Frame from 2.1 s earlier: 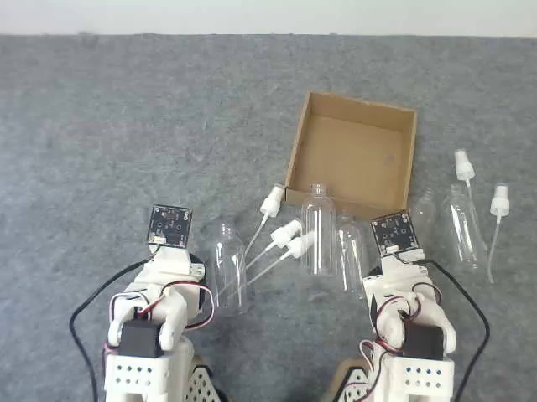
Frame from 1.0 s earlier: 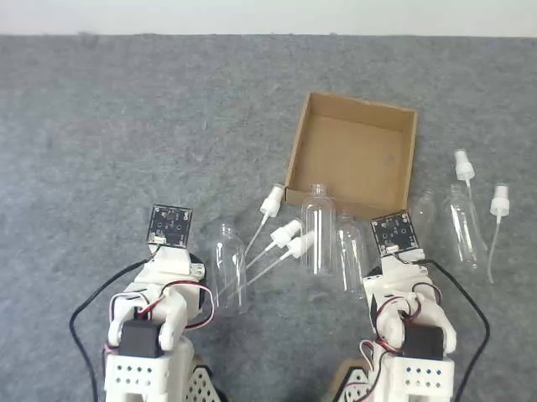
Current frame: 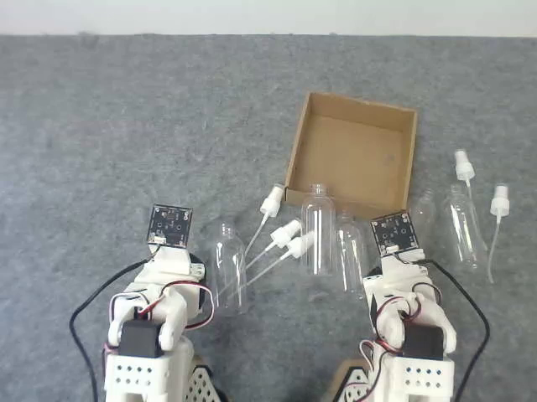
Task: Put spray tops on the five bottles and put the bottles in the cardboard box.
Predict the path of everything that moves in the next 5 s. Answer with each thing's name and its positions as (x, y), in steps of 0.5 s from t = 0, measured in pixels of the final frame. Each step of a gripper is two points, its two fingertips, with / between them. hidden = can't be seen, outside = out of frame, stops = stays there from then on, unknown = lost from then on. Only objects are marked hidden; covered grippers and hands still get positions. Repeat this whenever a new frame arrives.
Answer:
right gripper: (380, 260)/(387, 258) (380, 262)/(387, 261) (380, 265)/(387, 263) (380, 266)/(387, 265) (380, 266)/(387, 265) (386, 264)/(393, 262) (415, 252)/(423, 251) (444, 240)/(453, 240) (488, 202)/(511, 202) (491, 204)/(516, 204) (469, 192)/(487, 192)

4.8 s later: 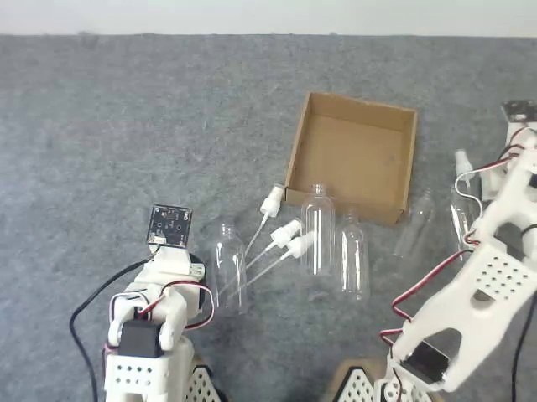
right gripper: (490, 201)/(508, 201) (437, 179)/(455, 177) (383, 158)/(401, 154) (285, 170)/(303, 164) (236, 190)/(253, 185) (238, 184)/(260, 179) (287, 155)/(313, 148) (440, 144)/(466, 141) (454, 164)/(482, 160) (454, 169)/(476, 165) (467, 163)/(485, 159)

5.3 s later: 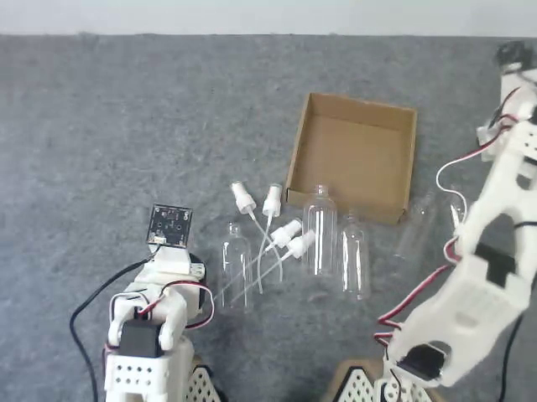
white spray top with tube: hidden hidden hidden (253, 213) (257, 226) stops
right gripper: (487, 151)/(505, 147) (399, 161)/(417, 158) (310, 172)/(328, 170) (242, 186)/(260, 185) (244, 193)/(267, 193) (264, 178)/(290, 173) (328, 186)/(355, 176) (410, 212)/(440, 199) (448, 221)/(483, 208) (450, 223)/(488, 210) (458, 229)/(494, 217)

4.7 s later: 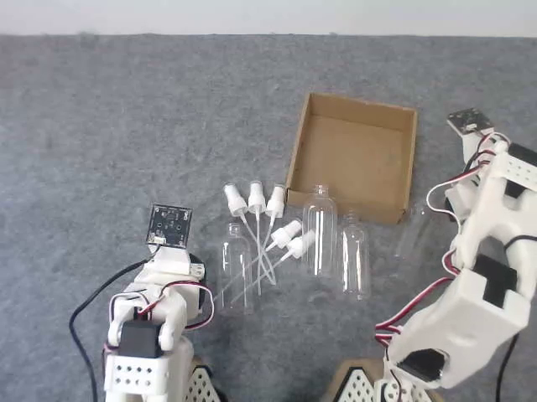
clear plastic bottle: (465, 229) hidden hidden (497, 271) (496, 270) (495, 270) (495, 270) hidden hidden hidden hidden
left gripper: (178, 248)/(184, 249) (178, 248)/(184, 249) (178, 248)/(184, 249) (178, 248)/(184, 249) (178, 248)/(184, 249) (178, 248)/(184, 249) (178, 248)/(184, 249) (178, 248)/(184, 249) (178, 248)/(184, 249) (163, 209)/(169, 209) (164, 185)/(179, 184)
right gripper: (450, 224)/(487, 212) (464, 231)/(499, 220) (472, 250)/(505, 241) (473, 275)/(508, 268) (468, 273)/(506, 266) (463, 262)/(505, 253) (464, 239)/(506, 224) (463, 247)/(503, 232) (462, 255)/(501, 240) (475, 256)/(509, 243) (482, 256)/(514, 245)

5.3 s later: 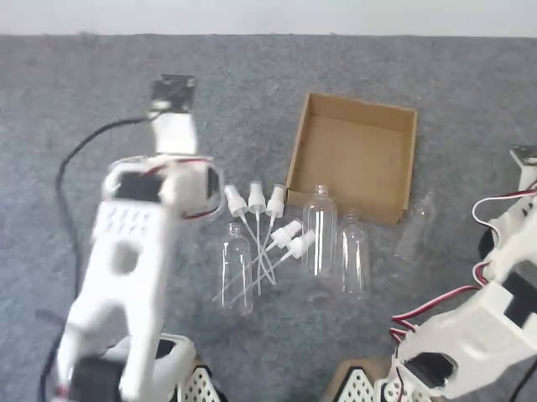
white spray top with tube: (248, 226) (249, 226) (249, 228) (242, 230) (242, 203) (202, 131) (144, 88) (108, 125) (124, 106) (147, 123) (171, 154)
clear plastic bottle: hidden hidden hidden hidden hidden hidden (373, 159) (292, 208) (245, 243) (235, 245) (232, 240)
left gripper: (180, 186)/(207, 183) (201, 203)/(238, 197) (215, 206)/(247, 200) (228, 204)/(248, 200) (230, 177)/(248, 173) (180, 90)/(200, 82) (103, 22)/(131, 14) (63, 76)/(95, 67) (81, 64)/(109, 54) (110, 77)/(135, 68) (140, 106)/(164, 99)
right gripper: (482, 256)/(514, 245) (482, 256)/(514, 245) (482, 256)/(514, 245) (482, 256)/(514, 245) (487, 250)/(518, 239) (483, 211)/(515, 199) (382, 169)/(419, 154) (262, 198)/(298, 172) (212, 242)/(244, 206) (201, 246)/(229, 208) (197, 239)/(224, 201)

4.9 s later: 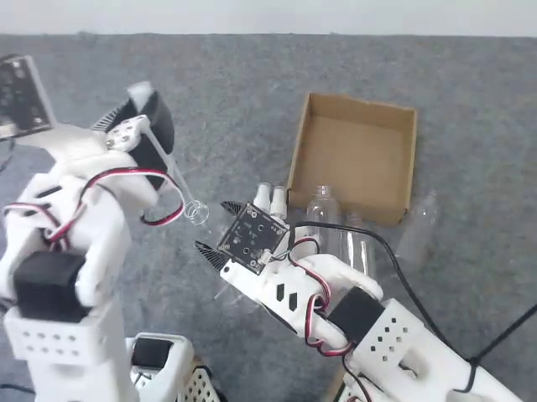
white spray top with tube: (164, 147) (198, 181) (212, 193) (217, 200) (225, 187) (243, 148) (222, 115) (227, 145) (265, 128) (321, 93) (334, 77)
clear plastic bottle: (231, 241) (236, 233) (238, 233) (238, 233) (243, 219) (255, 180) (236, 147) (242, 178) (275, 160) (322, 126) (333, 108)
left gripper: (133, 98)/(156, 90) (170, 137)/(196, 135) (182, 142)/(209, 142) (163, 140)/(190, 141) (163, 151)/(196, 154) (146, 161)/(198, 163) (201, 199)/(257, 218) (216, 190)/(274, 216) (218, 190)/(275, 216) (217, 191)/(276, 215) (201, 188)/(217, 193)
right gripper: (196, 242)/(222, 203) (201, 229)/(232, 193) (205, 225)/(237, 195) (204, 225)/(237, 195) (210, 210)/(244, 182) (222, 170)/(262, 143) (204, 135)/(246, 114) (211, 169)/(253, 144) (246, 149)/(289, 129) (298, 111)/(341, 100) (313, 90)/(353, 87)

